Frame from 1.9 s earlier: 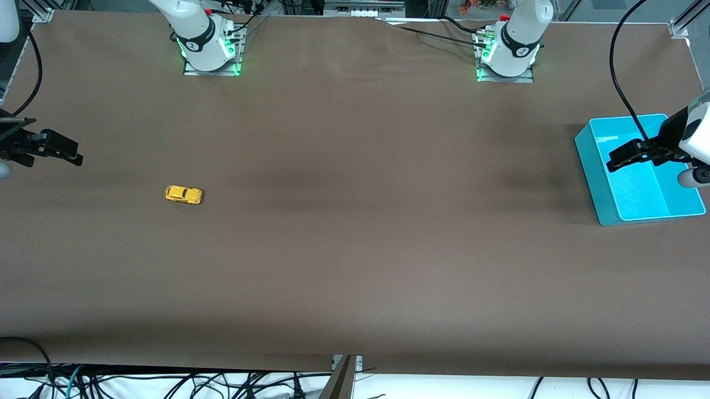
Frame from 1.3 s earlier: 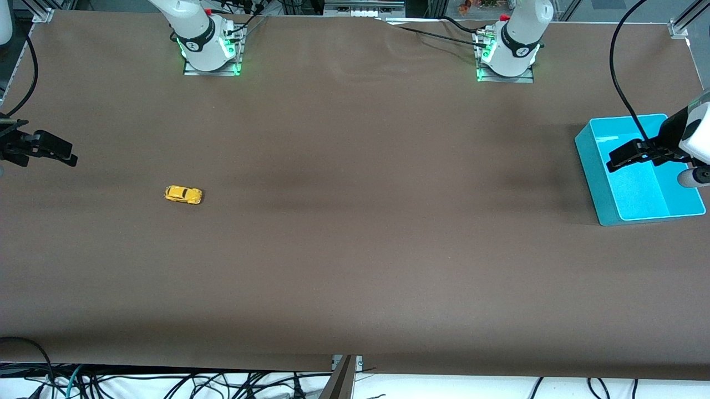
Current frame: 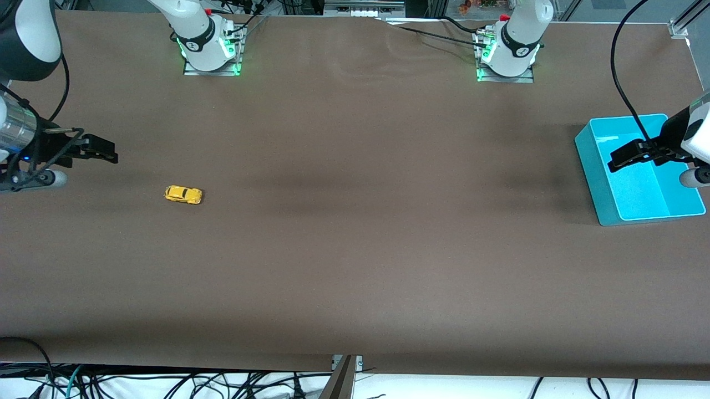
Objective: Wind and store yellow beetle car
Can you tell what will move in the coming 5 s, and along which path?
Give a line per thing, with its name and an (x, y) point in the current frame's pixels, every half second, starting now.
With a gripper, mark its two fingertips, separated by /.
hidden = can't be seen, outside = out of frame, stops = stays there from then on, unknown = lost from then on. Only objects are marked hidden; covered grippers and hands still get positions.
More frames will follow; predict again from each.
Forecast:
yellow beetle toy car: (184, 195) (184, 195) (184, 195) (184, 195) (184, 195) (184, 195) (183, 198) (185, 198) (187, 199) (172, 200) (151, 201)
robot's right gripper: (73, 162)/(114, 158) (104, 174)/(134, 151) (141, 199)/(157, 170) (161, 203)/(172, 175) (169, 204)/(179, 177) (172, 207)/(181, 182) (177, 203)/(182, 189) (179, 202)/(182, 192) (187, 203)/(190, 193) (162, 204)/(165, 193) (135, 205)/(137, 194)

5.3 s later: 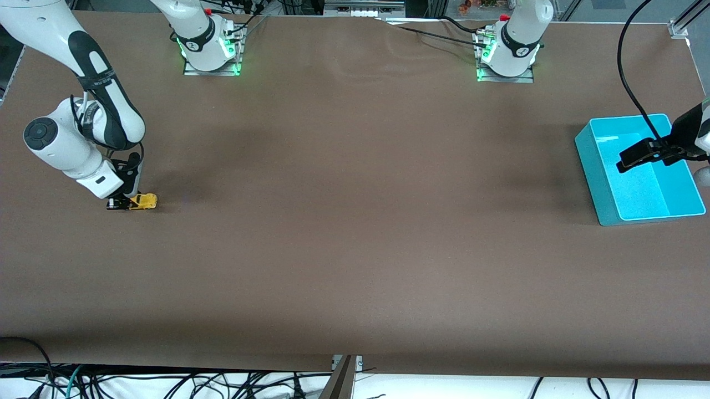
yellow beetle toy car: (139, 202) (166, 200) (282, 196) (442, 190) (494, 188) (537, 187) (567, 186) stops
robot's left gripper: (620, 168)/(662, 161) (621, 168)/(662, 161) (621, 168)/(662, 161) (621, 168)/(662, 161) (623, 168)/(664, 161) (621, 171)/(663, 163) (620, 173)/(661, 165) (606, 181)/(639, 165) (613, 169)/(645, 148) stops
robot's right gripper: (134, 205)/(136, 194) (138, 220)/(141, 194) (110, 229)/(114, 198) (74, 226)/(92, 193) (55, 214)/(91, 190) (73, 197)/(112, 185) (67, 193)/(108, 182) (37, 170)/(85, 162) (48, 160)/(94, 155) stops

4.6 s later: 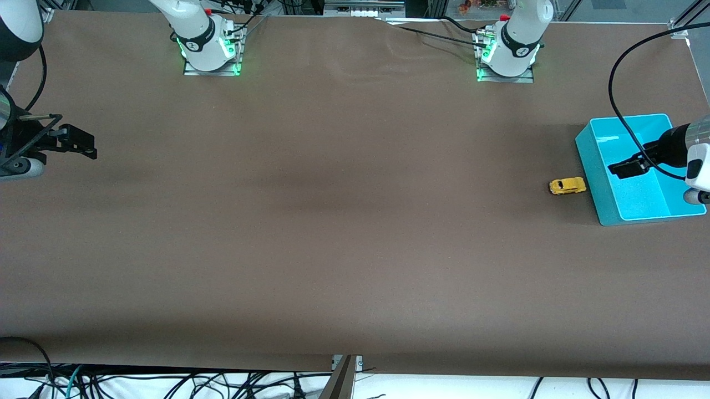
robot's left gripper: (612, 169)/(643, 148) (610, 168)/(642, 148) (603, 168)/(630, 143) (579, 180)/(590, 151) (584, 183)/(583, 156) (577, 188)/(568, 163) (581, 193)/(570, 168) (581, 197)/(569, 173) (574, 194)/(568, 183) (584, 195)/(578, 183) (582, 194)/(576, 182)

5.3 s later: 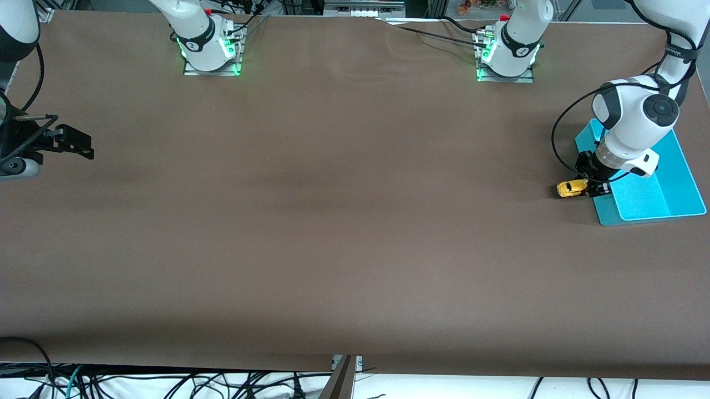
yellow beetle toy car: (575, 187) (575, 187) (575, 187) (599, 180) (634, 170) (632, 162) (618, 155) (611, 153) stops
robot's left gripper: (582, 194)/(576, 182) (583, 194)/(577, 182) (583, 194)/(577, 182) (594, 190)/(588, 177) (641, 178)/(636, 163) (641, 171)/(638, 158) (619, 161)/(616, 149) (617, 159)/(613, 145) (634, 170)/(627, 144) (677, 173)/(679, 141) (663, 184)/(681, 155)

